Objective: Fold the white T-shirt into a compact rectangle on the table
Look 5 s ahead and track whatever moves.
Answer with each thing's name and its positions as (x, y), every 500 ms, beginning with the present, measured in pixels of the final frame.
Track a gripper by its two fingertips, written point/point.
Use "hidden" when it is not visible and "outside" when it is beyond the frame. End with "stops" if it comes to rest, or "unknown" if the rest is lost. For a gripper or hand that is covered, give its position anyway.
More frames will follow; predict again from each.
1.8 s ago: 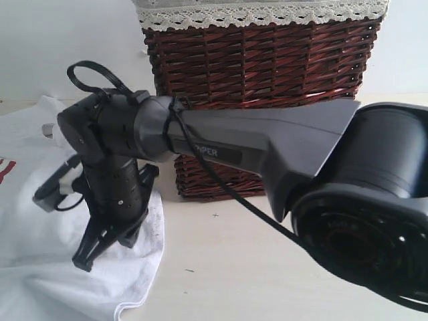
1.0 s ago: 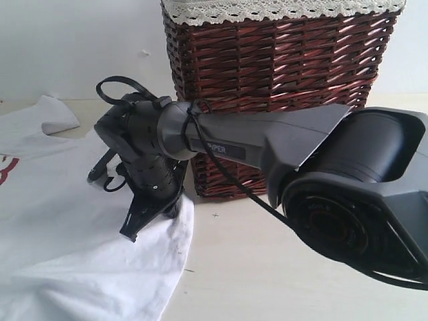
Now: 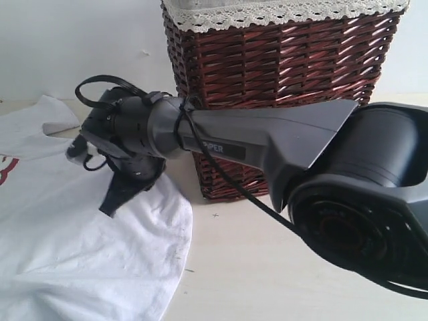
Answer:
white T-shirt with red lettering: (82, 218) (82, 218) (75, 226) (72, 228) (68, 230) (66, 231) (66, 232) (66, 233) (68, 230) (80, 218) (82, 221)
robot's right gripper: (184, 158)/(185, 157) (164, 158)/(187, 146) (121, 182)/(121, 181) (97, 205)/(119, 174) (138, 166)/(167, 152) (125, 208)/(153, 195) (90, 245)/(107, 230) (96, 234)/(114, 214) (109, 197)/(110, 196) (189, 90)/(190, 89) (179, 101)/(192, 93)

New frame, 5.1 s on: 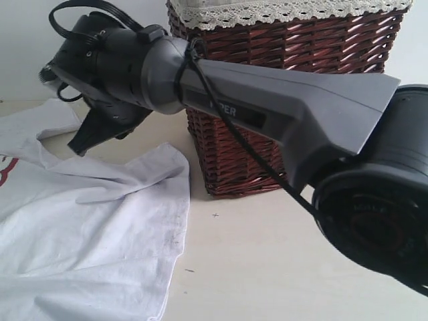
robot's right gripper: (163, 107)/(174, 99) (175, 151)/(175, 151) (193, 164)/(193, 164) (173, 152)/(173, 152) (121, 200)/(121, 200) (129, 305)/(130, 305) outside (128, 255)/(128, 255) (160, 157)/(161, 157) (172, 157)/(172, 157) (200, 144)/(201, 144)

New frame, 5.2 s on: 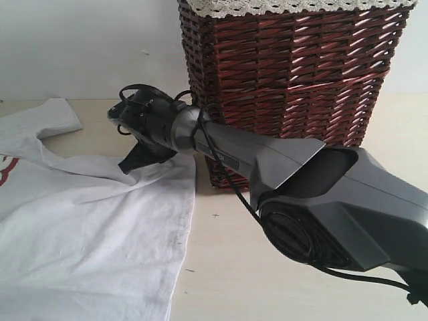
white T-shirt with red lettering: (85, 222) (85, 221) (87, 218) (89, 218) (91, 217) stops
brown wicker basket with lace trim: (293, 87) (293, 88) (293, 88) (298, 87) (303, 87) stops
robot's right gripper: (205, 136)/(206, 136) (106, 145)/(106, 145) (198, 138)/(198, 138) (205, 143)/(206, 143) (222, 142)/(222, 141) (163, 142)/(164, 142) (135, 155)/(135, 155) (119, 66)/(119, 66) outside outside outside

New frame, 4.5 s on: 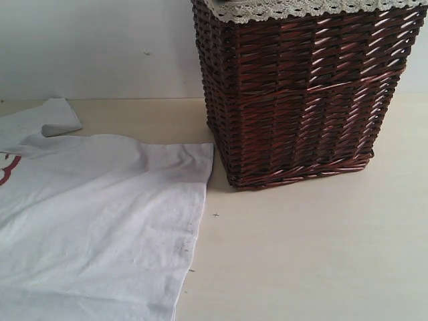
brown wicker basket with lace trim: (305, 88) (305, 88) (299, 87) (265, 86) (262, 87) stops
robot's right gripper: outside outside outside (407, 53)/(408, 53) outside outside (225, 161)/(230, 157) (216, 208)/(220, 201) (198, 238)/(213, 214) stops

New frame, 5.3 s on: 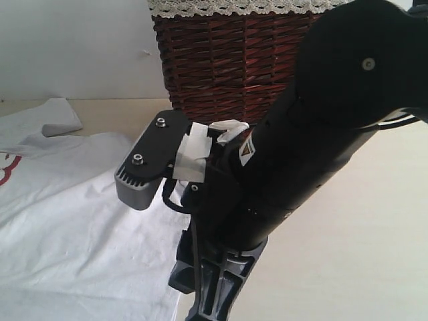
robot's right gripper: (201, 241)/(213, 216) (202, 244)/(215, 219) (199, 247)/(212, 222) (200, 250)/(213, 225) (198, 246)/(211, 217) (187, 228)/(206, 188) (197, 225)/(209, 190) (203, 221)/(216, 190) (211, 211)/(212, 209) (202, 224)/(202, 223) (201, 225)/(202, 223)

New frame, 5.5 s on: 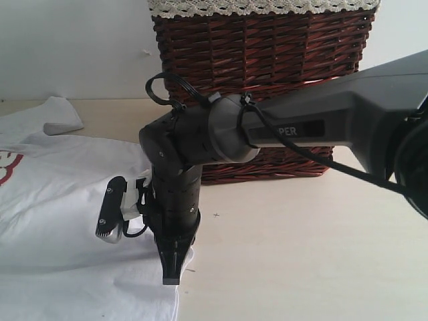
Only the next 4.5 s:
white T-shirt with red lettering: (89, 217) (88, 216) (87, 215) (93, 210) (152, 174) (251, 142) (241, 232) (189, 248) (130, 220) (129, 223)
robot's right gripper: (201, 225)/(202, 223) (201, 224)/(201, 223) (199, 221)/(200, 220) (194, 164)/(195, 162) (277, 63)/(278, 61) outside outside outside (354, 112)/(381, 87) (385, 104)/(386, 104)

